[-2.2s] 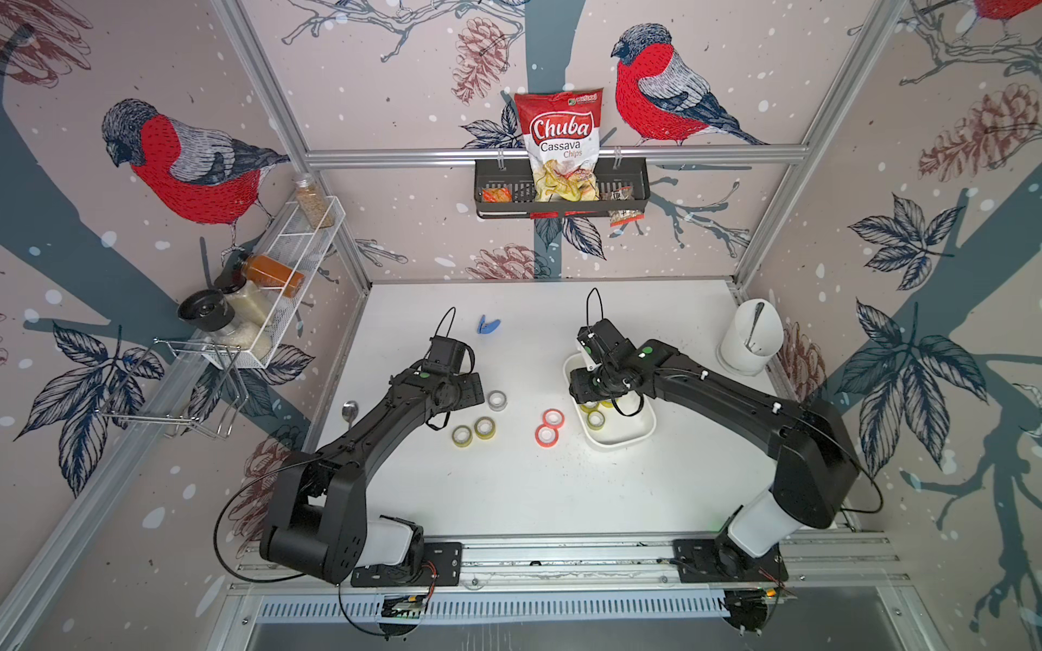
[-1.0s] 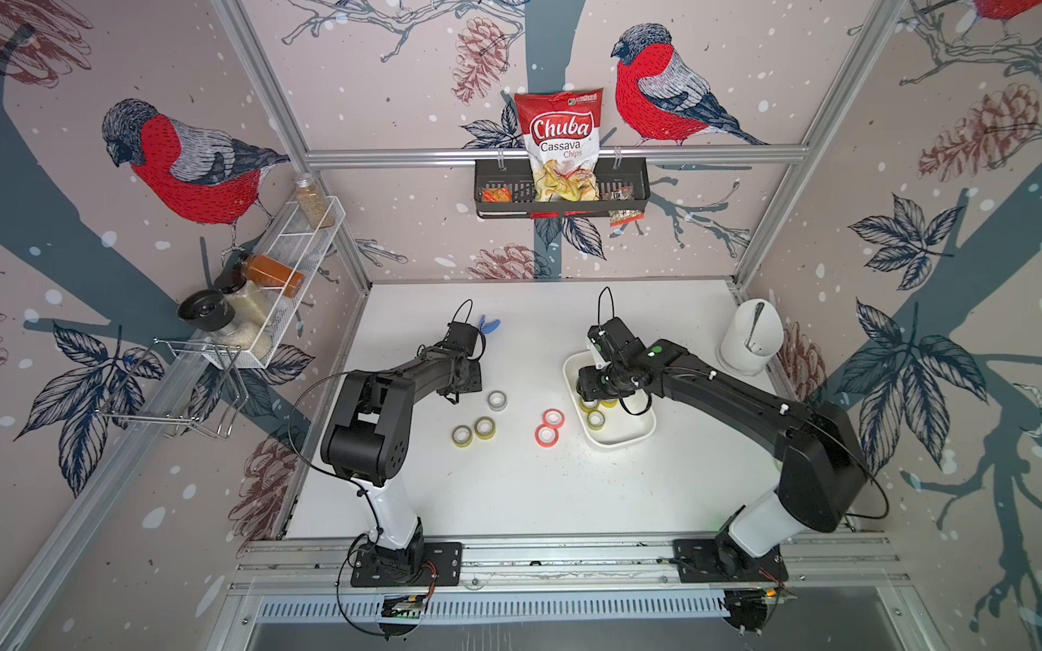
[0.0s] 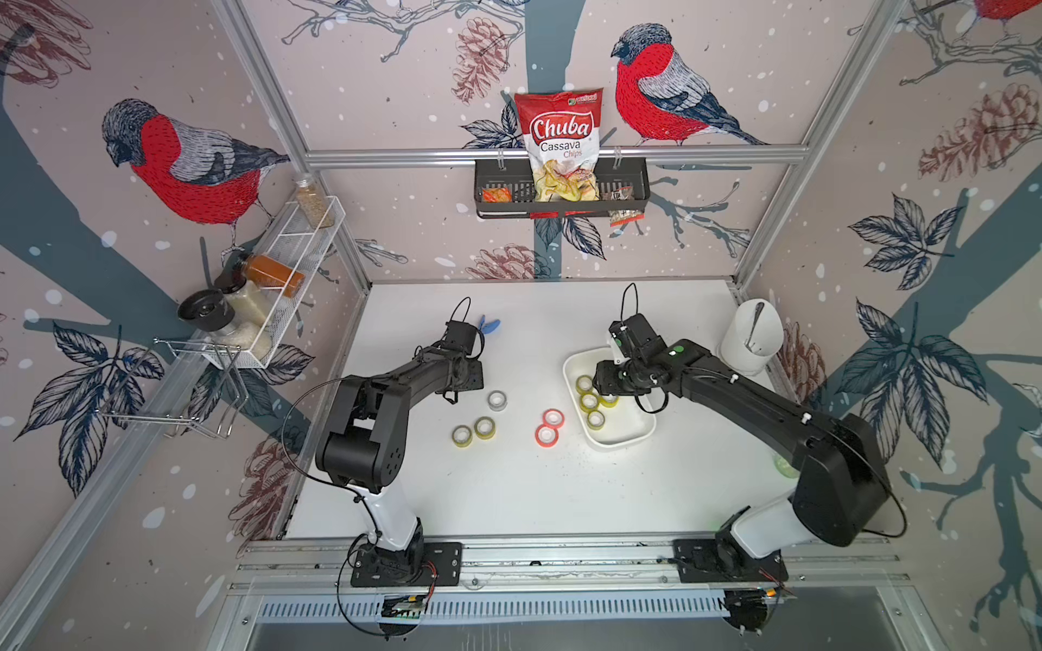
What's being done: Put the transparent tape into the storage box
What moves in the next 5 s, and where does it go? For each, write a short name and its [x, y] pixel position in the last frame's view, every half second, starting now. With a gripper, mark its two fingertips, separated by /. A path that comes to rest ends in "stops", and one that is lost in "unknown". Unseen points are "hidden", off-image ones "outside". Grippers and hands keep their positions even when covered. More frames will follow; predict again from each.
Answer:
robot's left gripper: [449, 383]/[474, 379] [450, 381]/[475, 378] [452, 377]/[472, 374] [479, 367]/[499, 366] [541, 376]/[562, 378] [591, 387]/[611, 391] [609, 407]/[629, 413] [611, 410]/[629, 417] [608, 408]/[628, 416] [607, 396]/[633, 406] [554, 394]/[581, 399]
robot's right gripper: [593, 383]/[613, 384] [595, 382]/[615, 383] [598, 381]/[618, 382] [621, 374]/[639, 379] [650, 371]/[668, 379] [658, 375]/[676, 384] [665, 379]/[682, 389] [664, 378]/[681, 388] [664, 378]/[681, 388] [661, 373]/[678, 381] [619, 370]/[639, 371]

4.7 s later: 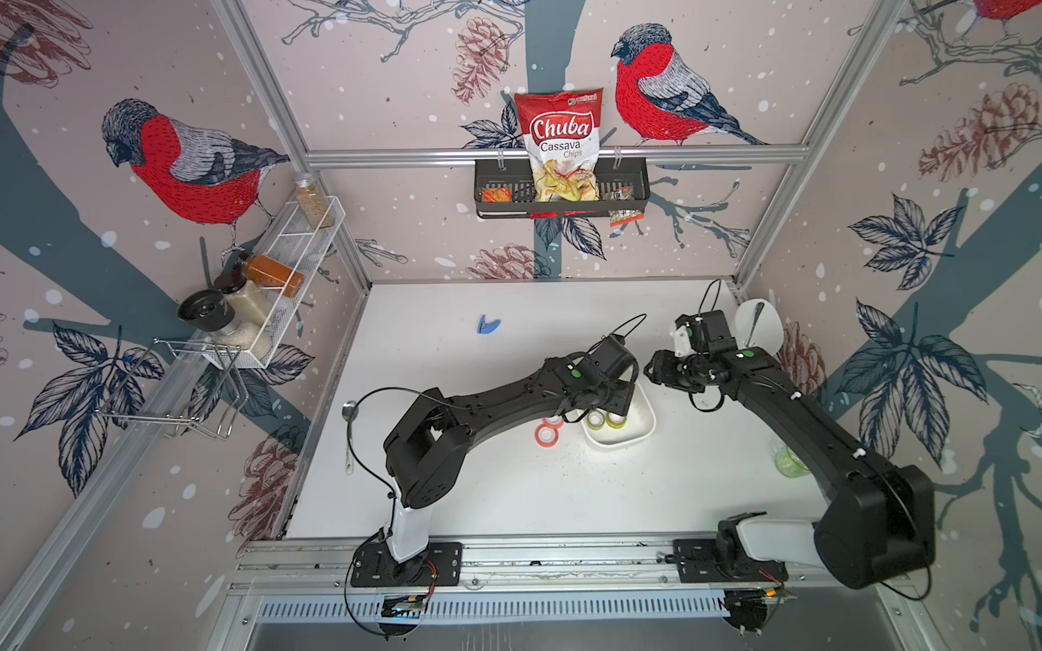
clear whitish tape roll: hidden hidden [497, 400] [497, 400] [497, 400] [495, 399] [493, 399] hidden hidden [528, 374] [586, 384]
robot's left gripper: [601, 389]/[628, 398] [526, 397]/[553, 398] [463, 410]/[489, 402] [446, 419]/[472, 408] [453, 418]/[478, 407] [455, 419]/[479, 409] [455, 415]/[479, 405] [460, 419]/[483, 409] [465, 417]/[488, 407] [470, 404]/[492, 395] [508, 398]/[531, 395]
robot's right gripper: [645, 371]/[664, 376] [600, 372]/[619, 370] [544, 393]/[563, 385] [507, 394]/[521, 391] [497, 401]/[509, 399] [499, 401]/[509, 399] [496, 396]/[507, 394] [495, 399]/[505, 397] [500, 396]/[505, 395] [531, 374]/[536, 373] [591, 385]/[597, 386]

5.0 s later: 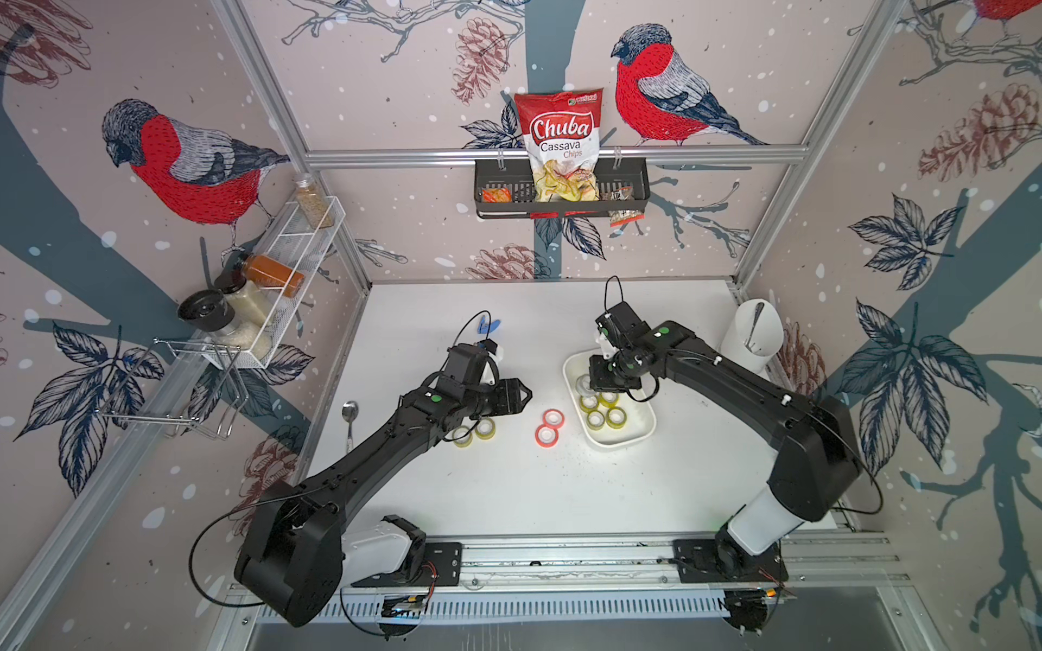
clear whitish tape roll: [586, 384] [620, 391] hidden [609, 436] stops
robot's left gripper: [508, 398]/[531, 395] [537, 396]/[561, 396] [537, 396]/[560, 396] [533, 401]/[557, 401] [533, 403]/[556, 402] [532, 399]/[557, 398] [508, 394]/[534, 391] [470, 407]/[495, 398] [452, 413]/[475, 401] stops
robot's right gripper: [591, 385]/[597, 386] [633, 395]/[639, 396] [628, 396]/[633, 396] [618, 434]/[623, 432] [612, 437]/[620, 435] [611, 414]/[622, 412] [581, 394]/[600, 389] [535, 410]/[554, 400] [498, 426]/[518, 412] [479, 428]/[501, 413] [476, 432]/[496, 416]

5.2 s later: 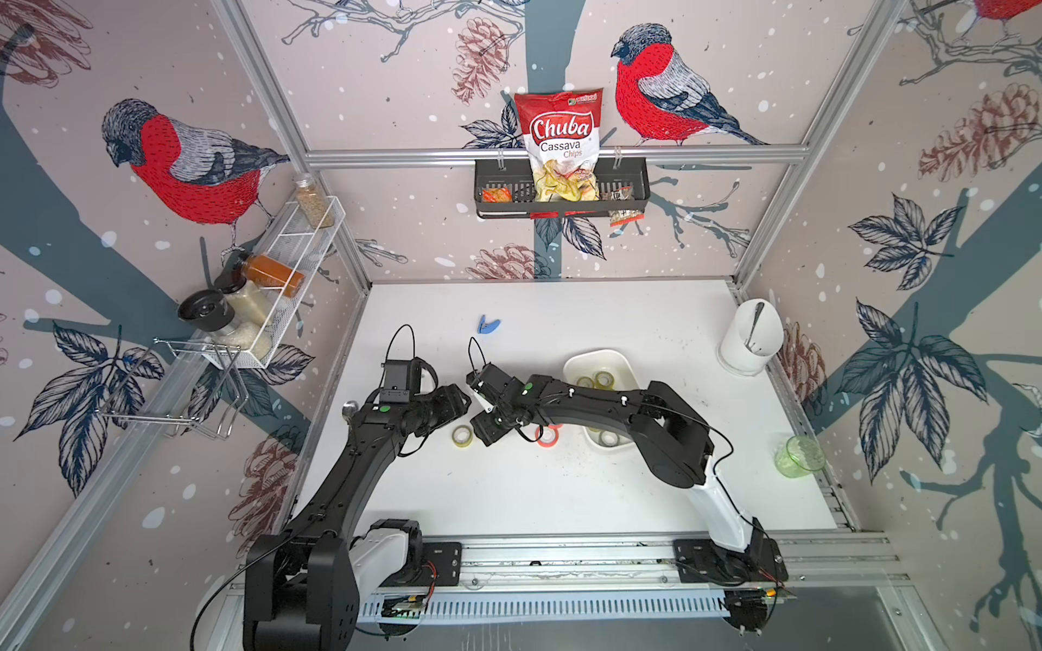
robot's left gripper: [446, 414]/[469, 401] [446, 415]/[469, 401] [450, 414]/[472, 401] [471, 406]/[493, 398] [501, 401]/[523, 396] [519, 399]/[541, 396] stops
robot's right gripper: [475, 434]/[496, 419] [478, 433]/[496, 420] [495, 417]/[512, 408] [520, 387]/[538, 382] [572, 385]/[591, 385] [613, 412]/[633, 414] [623, 425]/[642, 428] [623, 427]/[643, 429] [624, 425]/[645, 427] [619, 415]/[639, 418] [613, 417]/[634, 419]

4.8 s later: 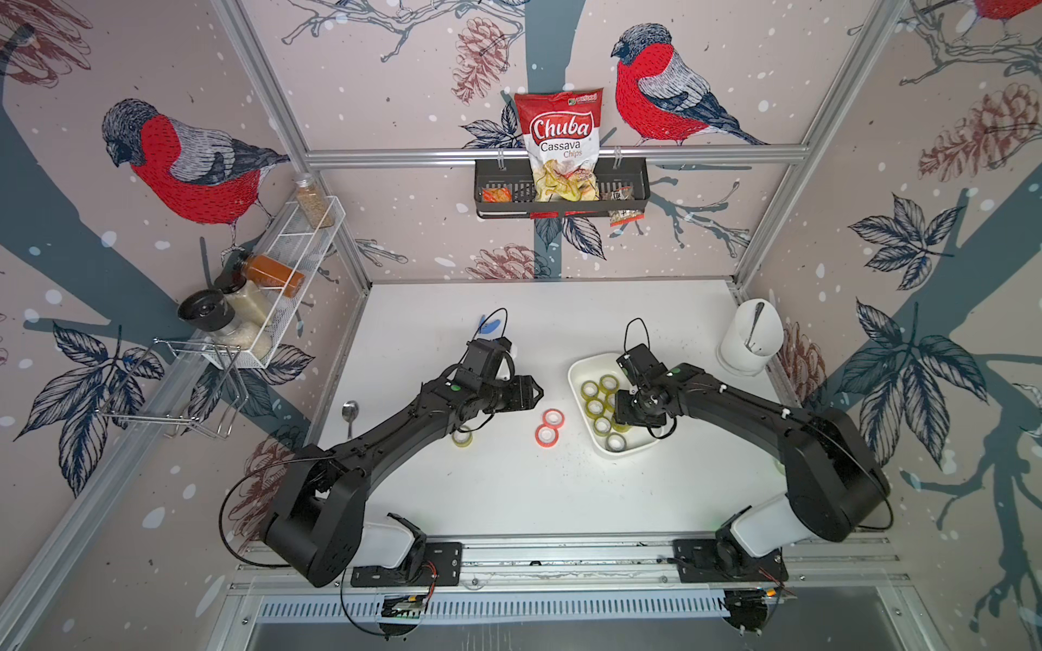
robot's left gripper: [519, 396]/[542, 393] [518, 396]/[541, 393] [491, 393]/[514, 387] [457, 401]/[480, 391] [434, 410]/[456, 395] [433, 411]/[455, 396] [429, 413]/[450, 398] [424, 416]/[445, 399] [423, 416]/[444, 399] [438, 412]/[459, 398] [443, 412]/[464, 398]
robot's right gripper: [615, 417]/[635, 419] [612, 410]/[635, 413] [583, 385]/[604, 382] [521, 409]/[541, 397] [474, 444]/[494, 427] [460, 433]/[481, 418] [453, 440]/[474, 424] [456, 446]/[476, 430] [465, 432]/[481, 422] [486, 415]/[502, 408] [487, 415]/[509, 407]

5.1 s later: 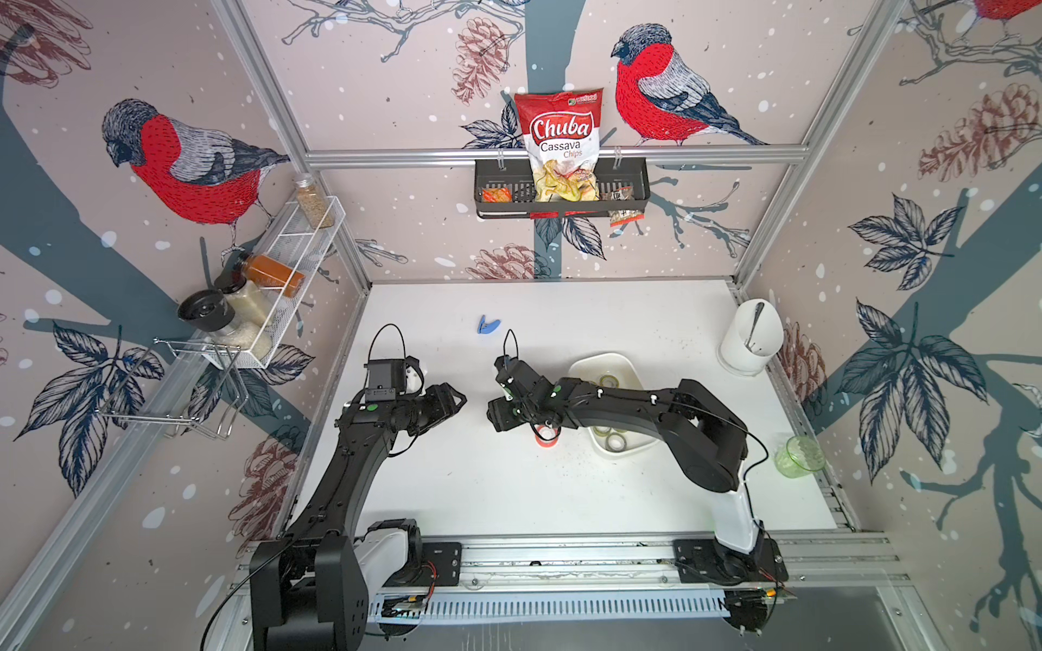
yellowish transparent tape roll: hidden [511, 413] hidden hidden hidden hidden hidden [628, 436] stops
robot's left gripper: [445, 412]/[465, 399] [448, 412]/[468, 399] [448, 412]/[468, 400] [448, 413]/[468, 400] [450, 413]/[470, 401] [480, 408]/[501, 401] [513, 401]/[535, 398] stops
robot's right gripper: [488, 415]/[509, 407] [488, 412]/[512, 404] [491, 413]/[515, 403] [503, 410]/[525, 402] [505, 408]/[523, 402] [531, 391]/[549, 387] [588, 400]/[607, 399] [615, 425]/[634, 425] [619, 435]/[638, 435] stops

